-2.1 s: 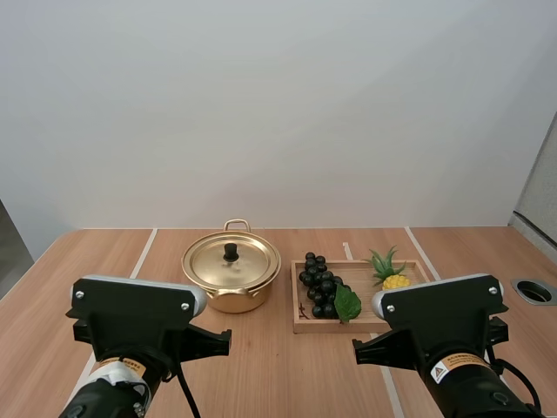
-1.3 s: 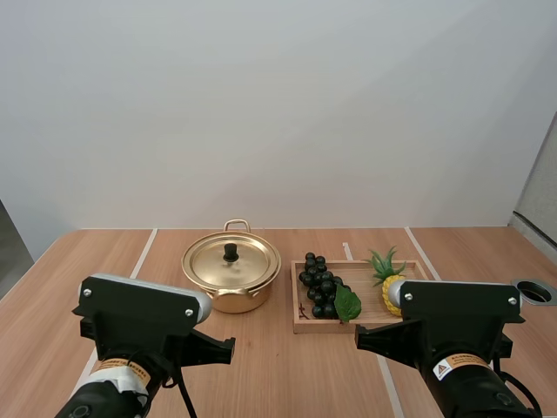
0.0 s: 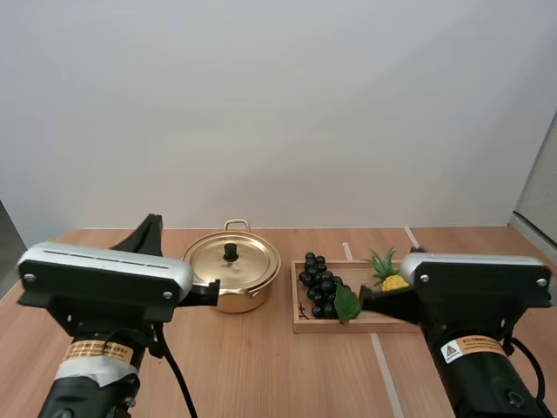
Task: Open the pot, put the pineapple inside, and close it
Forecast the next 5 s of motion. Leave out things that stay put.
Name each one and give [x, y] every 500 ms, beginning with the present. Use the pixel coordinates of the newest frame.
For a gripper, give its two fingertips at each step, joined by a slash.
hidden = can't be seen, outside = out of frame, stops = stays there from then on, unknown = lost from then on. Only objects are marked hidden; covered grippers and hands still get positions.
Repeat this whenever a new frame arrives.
robot's left gripper: [156, 222]/[156, 222] [113, 147]/[113, 147] [86, 52]/[86, 52] outside [165, 91]/[165, 91] [200, 143]/[200, 143] [210, 205]/[210, 205] [211, 223]/[236, 235] [217, 237]/[243, 250] [224, 238]/[249, 254] [220, 241]/[245, 258]
robot's right gripper: [419, 254]/[419, 254] outside [483, 56]/[483, 56] [469, 51]/[469, 51] [454, 111]/[454, 111] [454, 144]/[454, 144] [440, 207]/[440, 207] [433, 224]/[433, 224] stops

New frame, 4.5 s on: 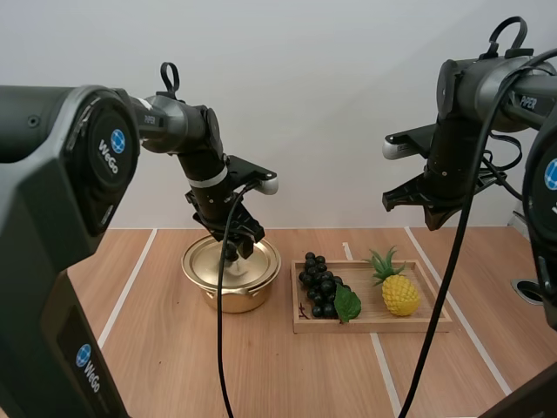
gold pot lid with black knob: [231, 260] [232, 260] [232, 244] [232, 159] [231, 75] [231, 24] hidden hidden hidden hidden hidden
robot's left gripper: [224, 238]/[249, 254] [220, 241]/[245, 258] [223, 248]/[246, 263] [231, 251]/[242, 258] [232, 125]/[245, 132] outside outside outside outside stops
robot's right gripper: [433, 223]/[433, 223] [433, 223]/[433, 223] [432, 223]/[432, 223] [431, 223]/[431, 223] [425, 214]/[425, 214] [411, 221]/[411, 221] [384, 245]/[419, 243] [378, 285]/[419, 284] [380, 297]/[420, 293] [379, 309]/[417, 305] [381, 305]/[414, 302]

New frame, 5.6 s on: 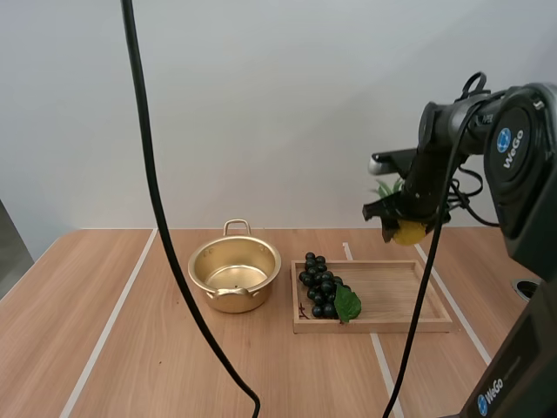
yellow toy pineapple: [402, 215] [347, 144] [266, 182] [246, 228] [242, 247] [241, 258] [240, 265] [238, 267] [239, 270] stops
robot's right gripper: [386, 237]/[420, 233] [328, 168]/[362, 160] [250, 209]/[280, 197] [234, 256]/[261, 241] [235, 272]/[261, 257] [235, 285]/[261, 271] [234, 292]/[259, 278] [232, 294]/[258, 281] [232, 298]/[257, 284] [229, 297]/[257, 281] [232, 264]/[260, 247]

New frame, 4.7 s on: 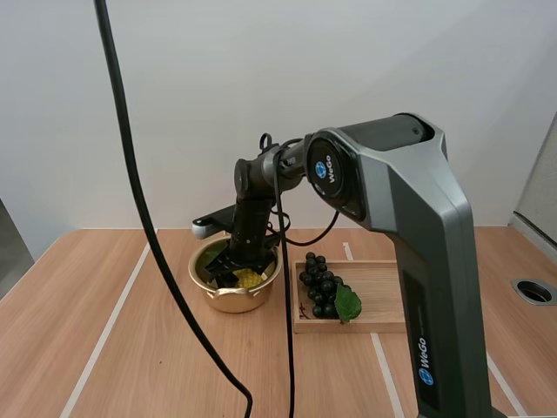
gold pot lid with black knob: hidden hidden hidden hidden hidden hidden [229, 191] [229, 217] [231, 240] [232, 251] [232, 257]
robot's left gripper: outside outside outside outside outside [202, 3]/[222, 13] [224, 157]/[239, 164] [227, 216]/[240, 223] [229, 230]/[241, 237] [230, 238]/[242, 244] [232, 246]/[243, 252]
robot's right gripper: [229, 294]/[257, 278] [229, 239]/[258, 222] [263, 158]/[298, 137] [394, 62]/[407, 58] [438, 34]/[438, 34] [419, 122]/[419, 122] [417, 168]/[417, 168] [422, 185]/[422, 185] [412, 224]/[412, 224] [409, 237]/[409, 237] [409, 237]/[409, 237]

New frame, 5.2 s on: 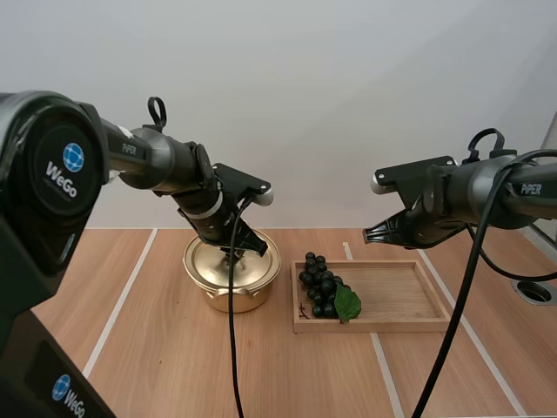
robot's left gripper: [232, 248]/[244, 254] [233, 249]/[245, 255] [225, 243]/[252, 259] [221, 189]/[253, 209] [216, 113]/[218, 113] [157, 71]/[157, 71] [121, 114]/[121, 114] [102, 161]/[102, 161] [124, 209]/[125, 209] [144, 254]/[144, 254] [154, 287]/[154, 287]
robot's right gripper: [409, 237]/[409, 237] [409, 237]/[409, 237] [409, 237]/[409, 237] [409, 237]/[409, 237] [411, 230]/[411, 230] [435, 187]/[435, 187] [465, 157]/[465, 157] [447, 152]/[447, 152] [436, 171]/[436, 171] [421, 232]/[421, 232] [411, 285]/[411, 285]

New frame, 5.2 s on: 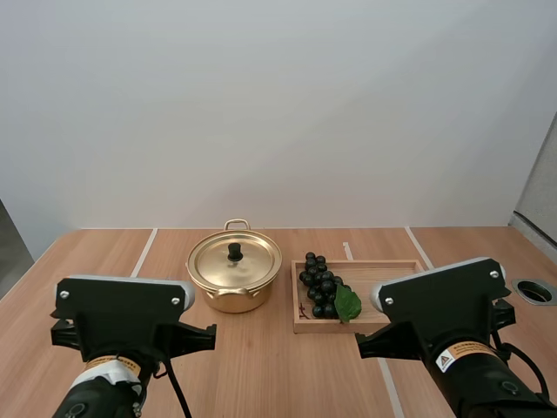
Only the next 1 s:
robot's right gripper: [409, 296]/[409, 296] [406, 314]/[406, 314] [406, 332]/[406, 332]

